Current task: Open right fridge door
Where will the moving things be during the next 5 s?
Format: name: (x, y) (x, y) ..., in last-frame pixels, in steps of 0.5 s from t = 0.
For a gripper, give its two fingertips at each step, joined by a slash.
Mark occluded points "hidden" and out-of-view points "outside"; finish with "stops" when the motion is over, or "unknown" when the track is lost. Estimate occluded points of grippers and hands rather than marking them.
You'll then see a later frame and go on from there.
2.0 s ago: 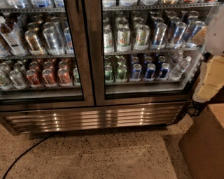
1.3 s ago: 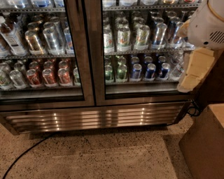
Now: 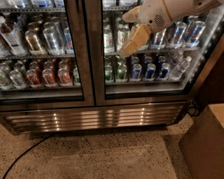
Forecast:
yellow two-finger gripper: (123, 17)/(121, 54) (116, 15)/(115, 53) (119, 18)/(111, 57) (123, 23)/(105, 62) (123, 22)/(99, 59) (119, 17)/(95, 54) (107, 14)/(89, 50) (95, 10)/(83, 46) (93, 6)/(83, 42) (95, 3)/(87, 39) (97, 2)/(88, 35)

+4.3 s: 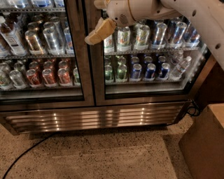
yellow two-finger gripper: (95, 3)/(86, 41) (96, 2)/(88, 36) (98, 2)/(89, 32) (98, 2)/(89, 30) (96, 3)/(84, 32) (96, 2)/(79, 30) (97, 1)/(78, 29) (90, 3)/(79, 24) (87, 4)/(81, 18) (86, 5)/(84, 12) (86, 5)/(85, 10)

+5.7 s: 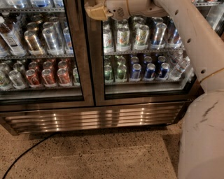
yellow two-finger gripper: (86, 3)/(85, 8) (86, 4)/(85, 8) (86, 4)/(85, 8) (86, 4)/(85, 8) (86, 3)/(85, 8) (85, 5)/(83, 16) (85, 3)/(82, 28) (84, 5)/(82, 19) (85, 4)/(84, 9) stops

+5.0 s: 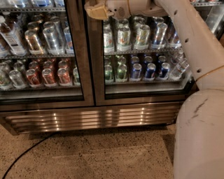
yellow two-finger gripper: (86, 3)/(85, 7) (86, 3)/(85, 8) (85, 4)/(84, 12) (85, 5)/(82, 18) (84, 3)/(81, 22) (84, 4)/(83, 11) (85, 3)/(83, 7) stops

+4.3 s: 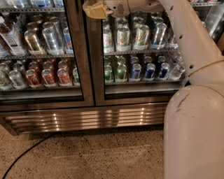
steel-framed glass fridge door: (151, 48) (151, 48) (151, 48) (151, 48) (151, 48) (151, 49) (151, 49) (151, 50) (152, 52) stops
yellow two-finger gripper: (84, 3)/(83, 7) (84, 3)/(83, 7) (85, 3)/(84, 6) (85, 3)/(83, 6) (84, 3)/(83, 7) (84, 4)/(82, 9) (82, 6)/(81, 19) (89, 2)/(87, 25) (89, 9)/(90, 20) (91, 10)/(91, 16) (90, 10)/(90, 15)

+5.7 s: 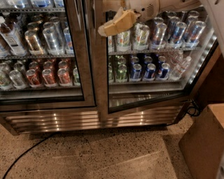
steel-framed glass fridge door: (152, 53) (152, 54) (153, 55) (153, 56) (153, 57) (154, 58) (155, 59) (155, 59) (153, 57) (154, 58) (156, 60)
yellow two-finger gripper: (102, 5)/(99, 31) (102, 8)/(101, 27) (103, 12)/(103, 23) (104, 14)/(105, 23) (105, 13)/(109, 31) (111, 15)/(115, 38) (115, 20)/(119, 44) (114, 19)/(121, 52) (111, 9)/(125, 60) (113, 18)/(117, 44) (117, 28)/(117, 36)

